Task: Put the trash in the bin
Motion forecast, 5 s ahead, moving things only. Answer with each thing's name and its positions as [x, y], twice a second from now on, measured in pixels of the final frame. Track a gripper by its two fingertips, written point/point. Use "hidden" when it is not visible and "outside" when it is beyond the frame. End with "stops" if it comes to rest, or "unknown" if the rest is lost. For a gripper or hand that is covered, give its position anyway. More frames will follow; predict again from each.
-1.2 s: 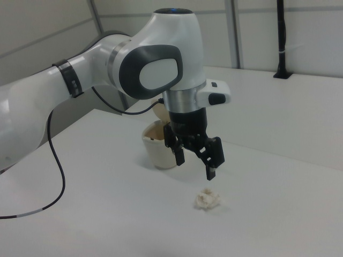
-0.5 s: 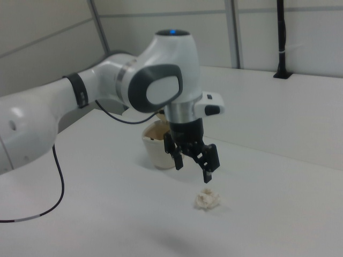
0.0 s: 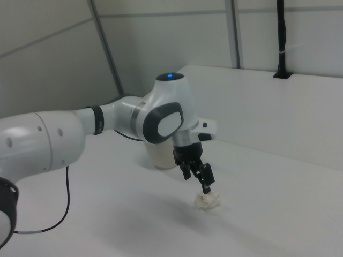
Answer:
crumpled white tissue: [207, 199] [207, 199] [207, 198] [207, 198] [197, 179] [185, 155] [173, 135] [164, 125] hidden hidden hidden
gripper: [207, 192]/[190, 179] [208, 200]/[195, 185] [210, 206]/[199, 191] [207, 207]/[199, 197] [205, 194]/[203, 192] [192, 162]/[190, 161] [163, 135]/[161, 133] [156, 127]/[154, 124] [160, 126]/[151, 116] [157, 142]/[140, 133] [185, 159]/[160, 150]

